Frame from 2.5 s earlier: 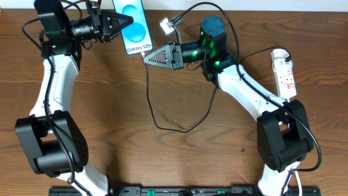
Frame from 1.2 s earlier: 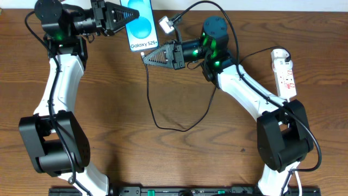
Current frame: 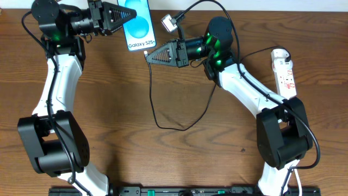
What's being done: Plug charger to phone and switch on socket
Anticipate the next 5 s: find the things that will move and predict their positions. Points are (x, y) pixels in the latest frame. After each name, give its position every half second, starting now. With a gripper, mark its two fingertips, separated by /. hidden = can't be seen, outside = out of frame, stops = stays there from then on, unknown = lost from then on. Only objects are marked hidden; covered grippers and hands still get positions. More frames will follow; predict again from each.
blue Galaxy phone: (136, 22) (138, 23) (140, 23) (136, 22) (135, 22) (138, 23) (140, 23) (139, 22) (139, 22) (123, 21) (120, 21)
black charger cable: (203, 115) (203, 115) (203, 114) (203, 114) (203, 114) (203, 114) (203, 114) (203, 113) (203, 113) (207, 129) (222, 141)
robot's left gripper: (138, 14)/(138, 14) (142, 15)/(142, 15) (142, 15)/(141, 15) (136, 14)/(136, 13) (137, 14)/(136, 14) (141, 15)/(141, 15) (141, 14)/(141, 14) (141, 13)/(141, 12) (140, 13)/(140, 13) (120, 12)/(120, 12) (120, 13)/(120, 12)
robot's right gripper: (148, 59)/(148, 59) (148, 59)/(148, 59) (148, 58)/(148, 58) (150, 58)/(150, 58) (150, 58)/(150, 58) (149, 58)/(149, 58) (149, 58)/(149, 58) (149, 55)/(149, 55) (149, 55)/(149, 55) (158, 79)/(158, 79) (191, 86)/(191, 86)

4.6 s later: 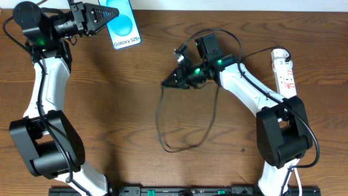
blue Galaxy phone: (120, 21) (120, 21) (120, 21) (120, 21) (120, 21) (120, 21) (121, 21) (123, 22) (126, 22) (136, 23) (136, 23)
black charger cable: (208, 132) (225, 143) (226, 144) (226, 144) (226, 144) (226, 141) (223, 137) (217, 132) (211, 127) (206, 121) (204, 119)
robot's left gripper: (120, 12)/(120, 12) (120, 13)/(120, 12) (120, 13)/(120, 12) (120, 13)/(120, 12) (120, 13)/(120, 12) (120, 13)/(120, 12) (120, 13)/(120, 12) (125, 13)/(125, 13) (126, 13)/(126, 13) (137, 16)/(137, 16) (137, 16)/(137, 15)
robot's right gripper: (164, 85)/(164, 85) (193, 86)/(194, 86) (188, 91)/(198, 92) (182, 96)/(191, 98) (184, 95)/(190, 96) (179, 90)/(179, 90) (176, 74)/(176, 74) (167, 76)/(167, 76) (158, 75)/(158, 75) (148, 71)/(148, 71) (148, 64)/(148, 64)

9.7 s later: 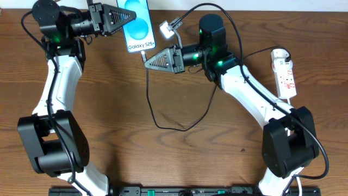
blue Galaxy phone: (136, 23) (136, 23) (136, 23) (135, 23) (135, 23) (135, 23) (135, 22) (134, 22) (133, 22) (124, 22) (125, 22)
black charger cable: (203, 118) (203, 118) (203, 117) (203, 116) (203, 116) (203, 117) (203, 116) (203, 116) (204, 119) (210, 136) (226, 143)
robot's left gripper: (137, 16)/(137, 16) (137, 16)/(137, 16) (137, 16)/(137, 16) (137, 15)/(137, 15) (137, 15)/(137, 15) (137, 15)/(137, 15) (136, 14)/(136, 14) (136, 14)/(136, 13) (136, 14)/(136, 14) (125, 13)/(125, 13) (125, 13)/(125, 13)
robot's right gripper: (146, 65)/(146, 65) (146, 65)/(146, 65) (146, 65)/(146, 65) (145, 63)/(145, 63) (148, 60)/(148, 60) (148, 60)/(148, 60) (147, 58)/(147, 58) (145, 56)/(145, 56) (143, 57)/(143, 57) (165, 88)/(165, 88) (183, 91)/(183, 91)

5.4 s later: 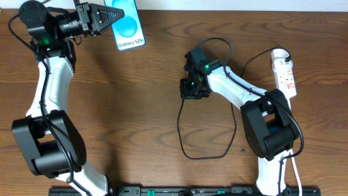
blue Galaxy phone: (125, 22) (125, 22) (125, 22) (125, 22) (126, 22) (128, 22) (130, 23) (134, 23) (133, 23) (130, 22) (129, 22)
black charger cable: (231, 143) (231, 143) (230, 143) (224, 140) (223, 136) (217, 132) (208, 125) (204, 121) (203, 119) (203, 118) (202, 116)
robot's left gripper: (125, 13)/(125, 13) (125, 13)/(125, 13) (125, 13)/(125, 13) (125, 13)/(125, 13) (125, 13)/(125, 13) (129, 14)/(129, 14) (130, 15)/(130, 14) (136, 16)/(136, 16) (136, 15)/(136, 15) (130, 13)/(130, 13) (130, 13)/(130, 13)
robot's right gripper: (182, 96)/(187, 96) (179, 102)/(186, 103) (175, 103)/(181, 105) (165, 94)/(165, 94) (167, 70)/(167, 70) (154, 77)/(154, 77) (146, 75)/(146, 75) (143, 70)/(143, 70) (142, 67)/(142, 67) stops

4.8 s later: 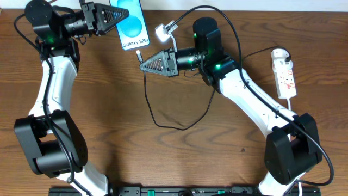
blue Galaxy phone: (129, 22) (129, 22) (130, 22) (132, 22) (132, 22) (132, 22) (132, 21) (133, 22) (135, 23) (137, 27) (138, 34)
robot's left gripper: (130, 13)/(130, 13) (130, 13)/(130, 13) (131, 14)/(131, 13) (133, 14)/(133, 14) (133, 14)/(133, 14) (133, 14)/(133, 14) (133, 14)/(133, 13) (133, 11)/(133, 11) (137, 12)/(137, 12) (138, 19)/(138, 19) (139, 28)/(139, 28)
robot's right gripper: (142, 67)/(142, 67) (142, 65)/(142, 65) (142, 65)/(142, 65) (142, 64)/(142, 64) (142, 64)/(142, 64) (142, 63)/(142, 63) (142, 62)/(142, 62) (144, 58)/(144, 58) (146, 58)/(146, 58) (149, 59)/(150, 58) (163, 74)/(170, 74)

